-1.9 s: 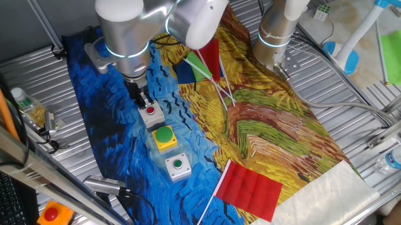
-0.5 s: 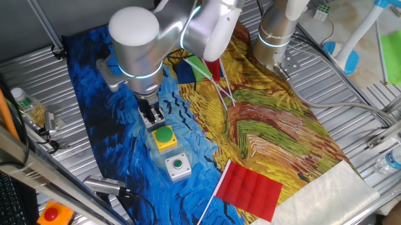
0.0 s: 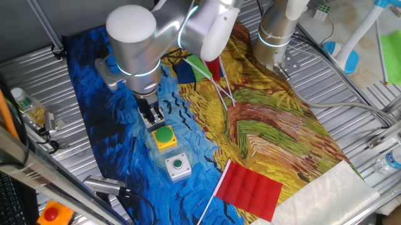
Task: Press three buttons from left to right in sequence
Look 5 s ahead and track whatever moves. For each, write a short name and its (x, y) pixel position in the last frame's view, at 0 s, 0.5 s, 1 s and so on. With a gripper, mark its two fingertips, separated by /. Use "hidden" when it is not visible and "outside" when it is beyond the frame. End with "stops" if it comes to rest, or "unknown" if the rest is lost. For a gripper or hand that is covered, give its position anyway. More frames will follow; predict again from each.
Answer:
gripper: (152, 122)/(152, 122) (152, 121)/(152, 121) (152, 121)/(152, 121) (152, 121)/(152, 121) (152, 121)/(152, 121) (152, 121)/(152, 121) (152, 121)/(152, 121) (152, 121)/(152, 121) (152, 121)/(152, 121) (160, 124)/(160, 124) (164, 132)/(164, 132)

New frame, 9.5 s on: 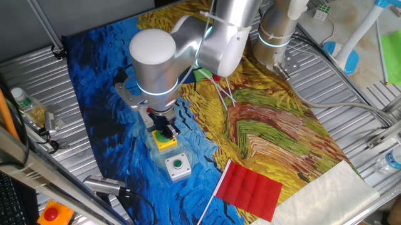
gripper: (167, 138)/(167, 138) (167, 138)/(167, 138) (166, 139)/(166, 139) (167, 138)/(167, 138) (168, 136)/(168, 136) (168, 135)/(168, 135) (170, 137)/(167, 134) (174, 140)/(167, 132) (181, 152)/(171, 140) (186, 158)/(176, 145) (188, 166)/(179, 153)

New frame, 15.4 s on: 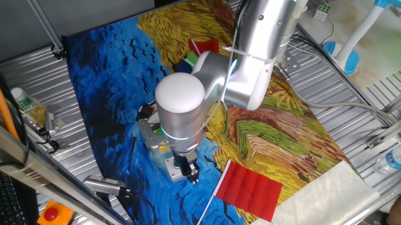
gripper: (191, 179)/(182, 165) (190, 177)/(181, 163) (190, 178)/(181, 164) (189, 179)/(180, 165) (189, 180)/(180, 166) (189, 179)/(180, 166) (190, 175)/(181, 162) (191, 169)/(181, 155) (191, 168)/(182, 155) (191, 166)/(184, 157) (192, 164)/(185, 155)

